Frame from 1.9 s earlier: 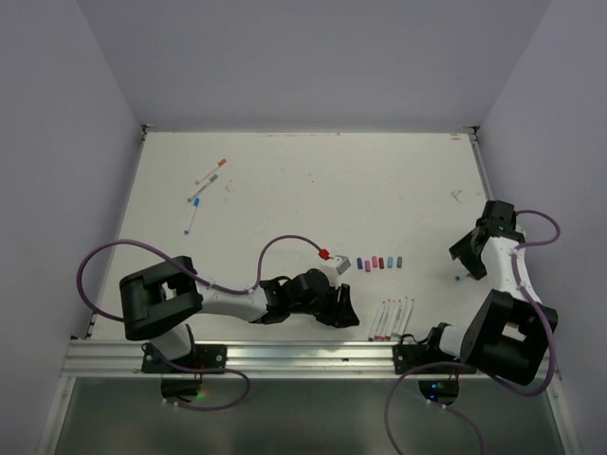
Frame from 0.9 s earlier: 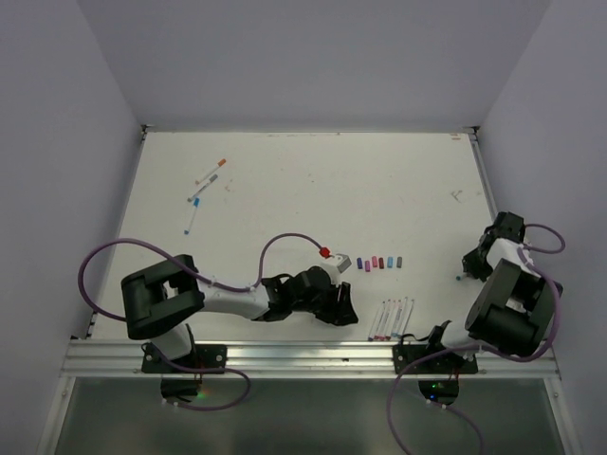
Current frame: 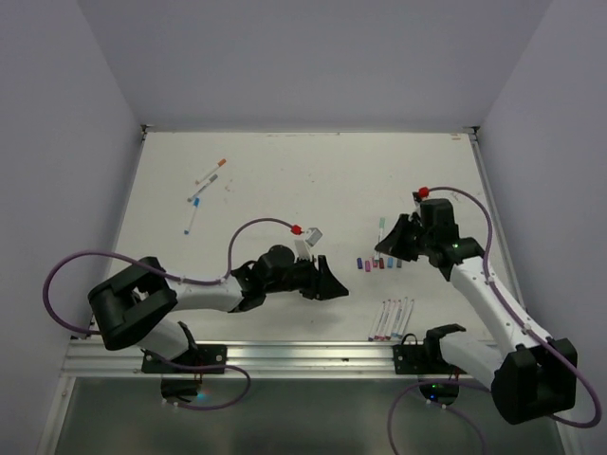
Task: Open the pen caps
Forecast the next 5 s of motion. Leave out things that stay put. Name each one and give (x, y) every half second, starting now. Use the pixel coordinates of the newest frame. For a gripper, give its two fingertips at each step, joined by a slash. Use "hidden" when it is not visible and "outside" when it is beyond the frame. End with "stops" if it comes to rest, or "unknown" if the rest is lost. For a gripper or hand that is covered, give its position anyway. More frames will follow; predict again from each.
white pen with green tip: (380, 238) (362, 242) (345, 246) (346, 246) (343, 252) (334, 257) (330, 257) (330, 257) (329, 258) (330, 266) (327, 275)
green pen cap: (382, 222) (364, 226) (347, 230) (349, 230) (347, 236) (338, 241) (334, 241) (334, 241) (333, 241) hidden hidden
robot's left gripper: (338, 289)/(347, 291) (342, 277)/(352, 279) (341, 271)/(351, 272) (343, 268)/(351, 269) (347, 270)/(348, 270) (331, 283)/(332, 283) stops
robot's right gripper: (379, 248)/(379, 248) (350, 263)/(350, 263) (344, 257)/(345, 257) (343, 260)/(343, 260) (344, 259)/(347, 260) (342, 239)/(350, 241) (339, 240)/(347, 242) (333, 238)/(340, 240) (330, 239)/(333, 240) (328, 247)/(331, 248) (328, 247)/(331, 248)

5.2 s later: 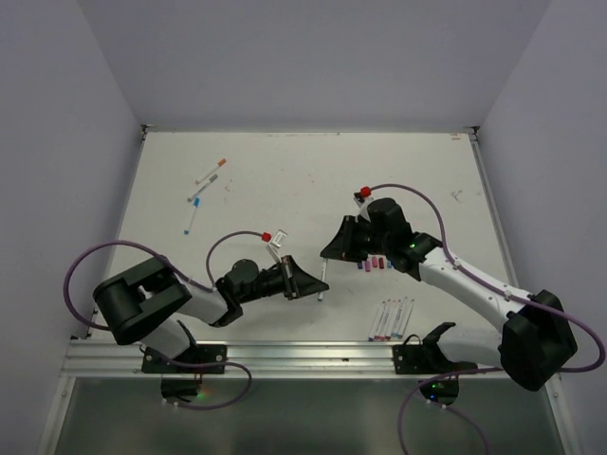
white pen with green tip: (323, 279) (317, 265) (314, 259) (310, 259) (308, 258) (309, 258) (310, 259) (311, 259) (316, 259) (319, 270) (320, 288)
green pen cap: hidden hidden hidden (312, 241) (313, 241) (314, 241) (315, 241) (314, 240) (317, 234) (327, 215) (341, 242)
robot's left gripper: (328, 287)/(328, 287) (324, 280)/(324, 280) (311, 269)/(311, 269) (311, 269)/(312, 269) (314, 275)/(314, 276) (312, 271)/(312, 271) (310, 267)/(310, 267) (312, 265)/(312, 266) (322, 269)/(322, 269) (318, 276)/(318, 276) (316, 307)/(317, 308)
robot's right gripper: (323, 252)/(325, 253) (323, 246)/(325, 247) (317, 237)/(320, 237) (318, 233)/(321, 234) (311, 228)/(316, 229) (310, 232)/(319, 234) (310, 233)/(317, 234) (309, 233)/(309, 233) (309, 224)/(310, 225) (319, 209)/(320, 209) (336, 261)/(338, 261)

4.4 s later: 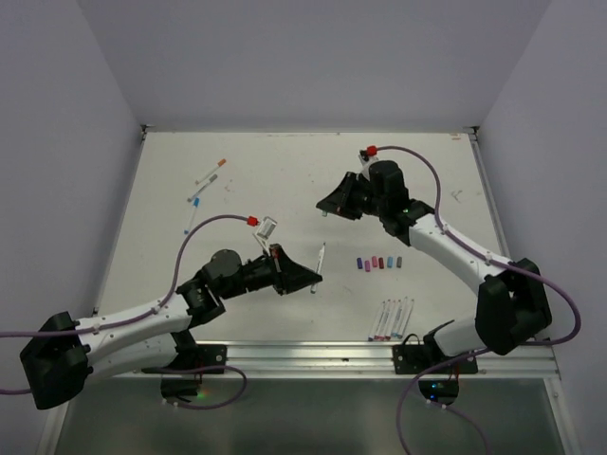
white pen with green tip: (319, 268) (320, 286) (322, 304) (339, 306) (357, 309) (367, 312) (373, 315) stops
green pen cap: (325, 211) (339, 239) (353, 267) stops
robot's left gripper: (320, 277)/(320, 277) (316, 306)/(316, 306) (322, 311)/(322, 311) (332, 318)/(333, 318) (357, 315)/(357, 315) (365, 317)/(365, 317) (356, 312)/(371, 315) (282, 244)/(312, 242) (206, 210)/(235, 202) (186, 210)/(213, 200) (189, 215)/(204, 209)
robot's right gripper: (319, 207)/(321, 208) (335, 260)/(337, 260) (351, 264)/(353, 264) (350, 266)/(358, 265) (355, 238)/(384, 238) (382, 254)/(417, 256) (383, 256)/(420, 258) (377, 252)/(414, 254) (354, 253)/(388, 252) (343, 258)/(375, 251) (342, 258)/(374, 251)

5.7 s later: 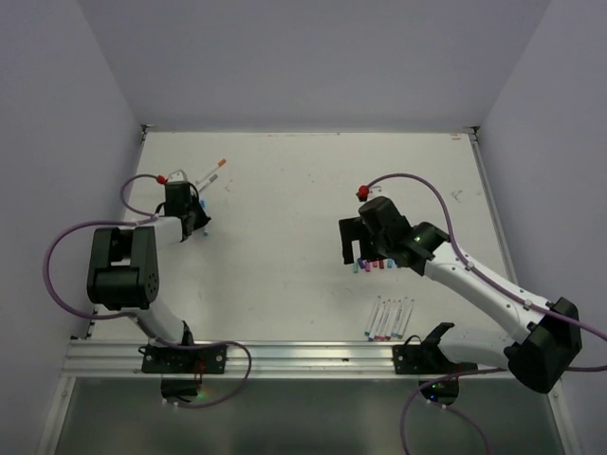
white pen with blue tip: (204, 218) (249, 243) (276, 261) (288, 269) (295, 271) (296, 277) (297, 274) (298, 272) (303, 290) (308, 298) (312, 300)
blue pen cap: (202, 204) (251, 226) (281, 243) (293, 251) (298, 253) (298, 258) (300, 254) (313, 228) (338, 249) (346, 263) (345, 266)
robot's left gripper: (203, 220)/(204, 219) (242, 244)/(242, 244) (276, 264)/(276, 264) (289, 272)/(289, 272) (293, 270)/(293, 270) (290, 271)/(302, 270) (304, 272)/(304, 272) (305, 276)/(305, 276) (305, 287)/(306, 287) (318, 295)/(319, 295) (318, 296)/(319, 296)
robot's right gripper: (345, 253)/(378, 246) (333, 256)/(364, 252) (308, 258)/(327, 259) (290, 253)/(305, 255) (288, 249)/(292, 250) (289, 254)/(290, 254) (290, 249)/(292, 250) (302, 215)/(303, 215) (339, 252)/(342, 252) (347, 268)/(350, 268) (345, 267)/(349, 266)

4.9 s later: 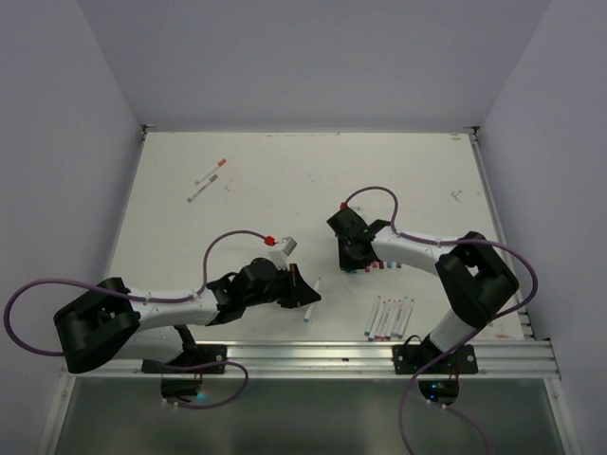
white pen with blue tip: (312, 300) (316, 300) (335, 307) (359, 311) (365, 316) stops
robot's left gripper: (318, 296)/(319, 296) (321, 297)/(322, 297) (341, 304)/(341, 304) (364, 308)/(365, 308) (354, 303)/(369, 306) (270, 220)/(295, 218) (208, 189)/(231, 183) (192, 181)/(216, 174) (191, 188)/(214, 181) (190, 196)/(211, 189) (196, 196)/(198, 195)
robot's right gripper: (346, 267)/(349, 267) (341, 266)/(350, 266) (355, 237)/(368, 238) (379, 242)/(393, 243) (379, 246)/(393, 248) (369, 250)/(382, 251) (353, 251)/(366, 251) (347, 252)/(360, 251) (346, 250)/(359, 250) (345, 247)/(358, 247) (347, 245)/(360, 245)

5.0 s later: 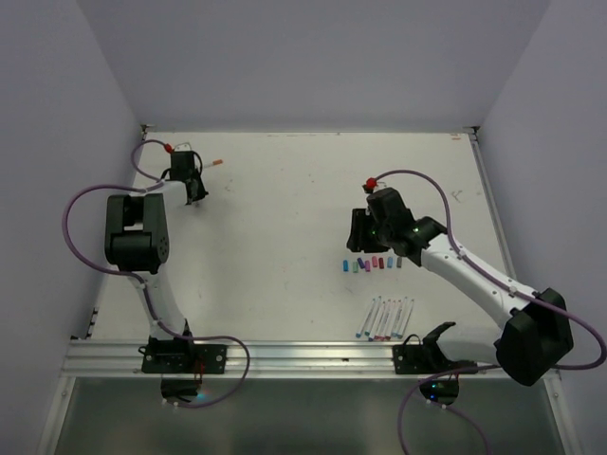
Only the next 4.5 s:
white pen with grey cap: hidden (266, 248) (290, 263) (303, 276) (310, 277) (312, 280) (311, 280) (313, 283) stops
robot's left gripper: (196, 197)/(198, 196) (237, 239)/(239, 238) (287, 271)/(288, 271) (300, 282)/(302, 282) (305, 282)/(307, 282) (307, 283)/(308, 283) (308, 283)/(309, 283) (309, 282)/(318, 285) (321, 288)/(321, 289) (325, 287)/(325, 287)
robot's right gripper: (349, 244)/(361, 244) (347, 253)/(362, 253) (320, 259)/(331, 260) (306, 253)/(313, 253) (312, 252)/(323, 252) (315, 259)/(325, 259) (308, 256)/(309, 256) (307, 259)/(308, 259) (305, 262)/(306, 262) (308, 256)/(308, 256)

